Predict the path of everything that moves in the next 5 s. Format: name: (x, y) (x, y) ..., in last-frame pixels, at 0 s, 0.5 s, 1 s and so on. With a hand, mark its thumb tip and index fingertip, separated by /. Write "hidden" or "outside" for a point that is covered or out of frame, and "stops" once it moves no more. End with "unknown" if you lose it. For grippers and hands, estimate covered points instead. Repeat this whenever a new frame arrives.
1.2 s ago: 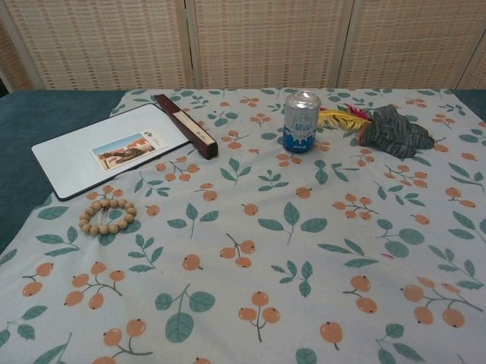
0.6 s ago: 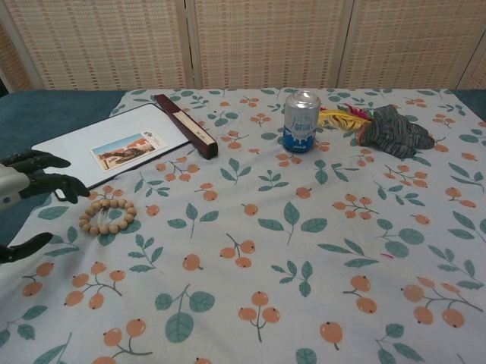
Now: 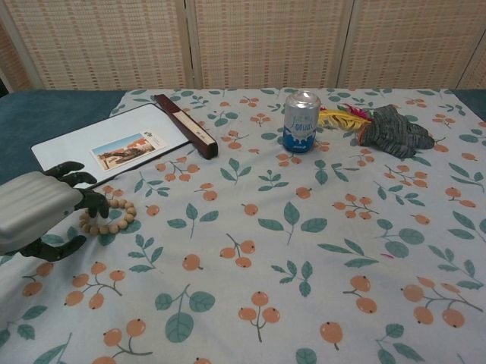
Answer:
wooden bead bracelet: (108, 217) (101, 217) (87, 201) (41, 167) (31, 117) (59, 57) (39, 51) (49, 107) (56, 111) (58, 117) (57, 117)
five-fingered robot hand: (85, 239)/(93, 216) (85, 239)/(84, 223) (84, 208)/(72, 198) outside outside (41, 46)/(61, 34) (32, 39)/(38, 28) (23, 67)/(52, 93) (32, 73)/(60, 96) (56, 96)/(62, 115) (51, 89)/(61, 110)

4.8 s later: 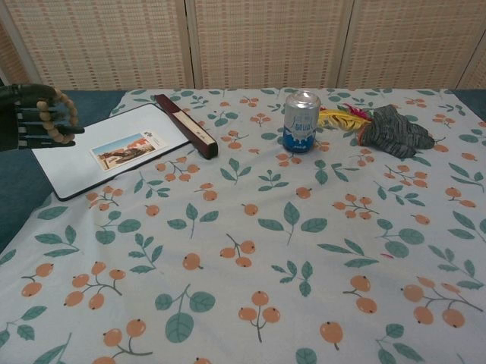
wooden bead bracelet: (58, 116) (57, 118) (56, 120) (60, 118) (60, 115) (52, 120) (53, 124) (53, 127) (61, 146) (94, 197) (114, 229)
five-fingered robot hand: (56, 94)/(62, 115) (43, 83)/(59, 104) (45, 96)/(58, 105) (49, 105)/(62, 118) (45, 105)/(65, 100) (28, 77)/(56, 105) (43, 97)/(56, 110) (49, 105)/(55, 113) (58, 132)/(63, 136) (75, 203)/(85, 208) (104, 240)/(109, 233)

